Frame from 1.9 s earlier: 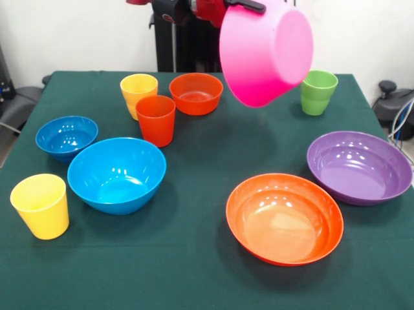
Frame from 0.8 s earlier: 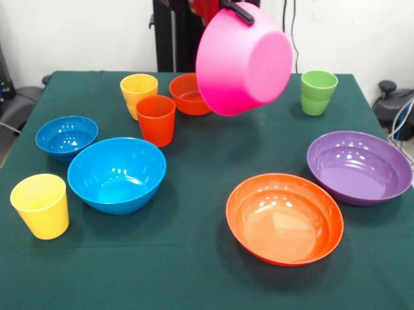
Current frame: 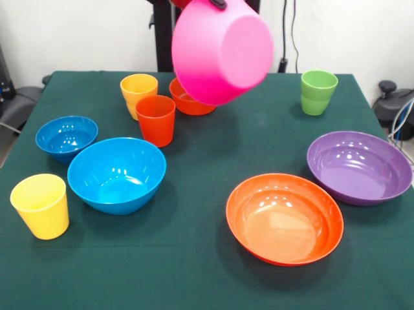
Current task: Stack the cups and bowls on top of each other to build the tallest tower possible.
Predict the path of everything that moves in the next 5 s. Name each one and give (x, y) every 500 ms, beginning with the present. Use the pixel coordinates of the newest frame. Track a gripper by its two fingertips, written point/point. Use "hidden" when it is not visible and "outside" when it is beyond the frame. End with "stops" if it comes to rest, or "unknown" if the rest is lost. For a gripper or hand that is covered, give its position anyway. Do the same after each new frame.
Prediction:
large pink bowl: (222, 49) (204, 45) (189, 50) (182, 51) (179, 48) (178, 48) (186, 53) (199, 53) (208, 49) (222, 61) (232, 72)
robot gripper: (224, 7)/(218, 15) (201, 2)/(195, 11) (182, 10)/(176, 18) (172, 11)/(166, 20) (166, 5)/(161, 15) (162, 4)/(158, 14) (169, 13)/(165, 22) (182, 15)/(178, 24) (188, 8)/(185, 19) (204, 18)/(201, 28) (217, 28)/(214, 37)

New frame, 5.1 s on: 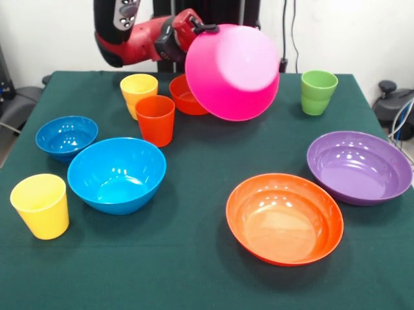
large pink bowl: (232, 72) (224, 75) (216, 75) (218, 77) (221, 81) (223, 84) (228, 86) (241, 86) (248, 87) (245, 87) (245, 87)
robot gripper: (218, 28)/(215, 38) (210, 29)/(208, 39) (204, 26)/(203, 37) (208, 28)/(207, 39) (214, 31)/(213, 42) (217, 34)/(216, 45) (224, 36)/(223, 47) (239, 36)/(237, 47) (246, 35)/(245, 49) (246, 29)/(245, 54) (246, 26)/(245, 55)

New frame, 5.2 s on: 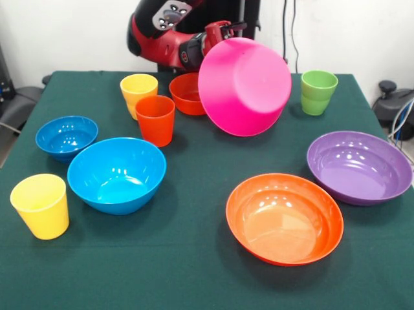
large pink bowl: (245, 87) (243, 87) (237, 91) (234, 94) (234, 95) (234, 97) (235, 98) (238, 101) (242, 99) (245, 100) (248, 106)
small red-orange bowl: (196, 94) (196, 94) (196, 94) (196, 94) (196, 94) (196, 94) (196, 94) (196, 93) (199, 88) (202, 87) (203, 91)
robot gripper: (246, 25)/(245, 56) (243, 25)/(242, 56) (233, 26)/(233, 59) (226, 32)/(226, 64) (228, 36)/(226, 68) (232, 38)/(228, 71) (235, 41)/(231, 73) (240, 46)/(235, 77) (246, 51)/(239, 80) (253, 56)/(243, 84) (258, 62)/(245, 89)

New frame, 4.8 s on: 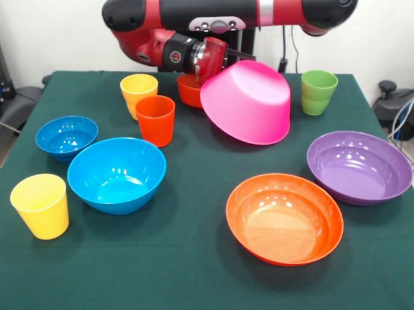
large pink bowl: (246, 103) (250, 110) (255, 117) (256, 121) (256, 123) (255, 124) (254, 124) (251, 123) (230, 113) (220, 108) (217, 107)
small red-orange bowl: (202, 88) (204, 94) (206, 95) (207, 92) (209, 90) (211, 89) (212, 89) (209, 87) (202, 77) (198, 75) (197, 75)
robot gripper: (256, 58)/(245, 87) (260, 65)/(246, 92) (264, 74)/(246, 99) (264, 77)/(245, 101) (261, 80)/(240, 103) (258, 83)/(235, 104) (257, 84)/(234, 104) (254, 83)/(230, 102) (236, 75)/(212, 91) (228, 69)/(203, 83) (226, 68)/(201, 82)

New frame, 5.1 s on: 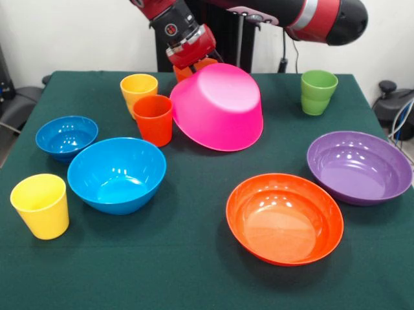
large pink bowl: (217, 107) (208, 108) (199, 112) (199, 113) (199, 112) (188, 105) (170, 96) (171, 93) (170, 97) stops
small red-orange bowl: (197, 75) (197, 74) (197, 73) (197, 73) (197, 72) (194, 69) (189, 66) stops
red-orange cup: (153, 119) (145, 119) (113, 128) (109, 125) (109, 124) (108, 124) (105, 123) stops
yellow-orange ridged cup: (140, 96) (140, 96) (139, 96) (139, 96) (138, 96) (126, 92) (101, 90) (96, 89) (97, 88) stops
robot gripper: (226, 68)/(201, 82) (217, 77)/(191, 90) (210, 80)/(185, 94) (210, 79)/(186, 94) (211, 79)/(186, 93) (202, 71)/(177, 83) (191, 58)/(166, 67) (195, 49)/(172, 57) (195, 46)/(173, 55) (211, 37)/(191, 49) (249, 10)/(229, 26)

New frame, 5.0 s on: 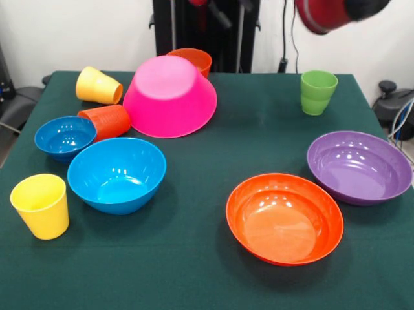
robot gripper: (249, 10)/(229, 26) outside outside (191, 7)/(200, 19) (185, 25)/(194, 44) (152, 17)/(167, 37) (127, 11)/(148, 33) (125, 12)/(148, 32) (137, 31)/(159, 43) (134, 40)/(156, 46) (135, 53)/(157, 57)

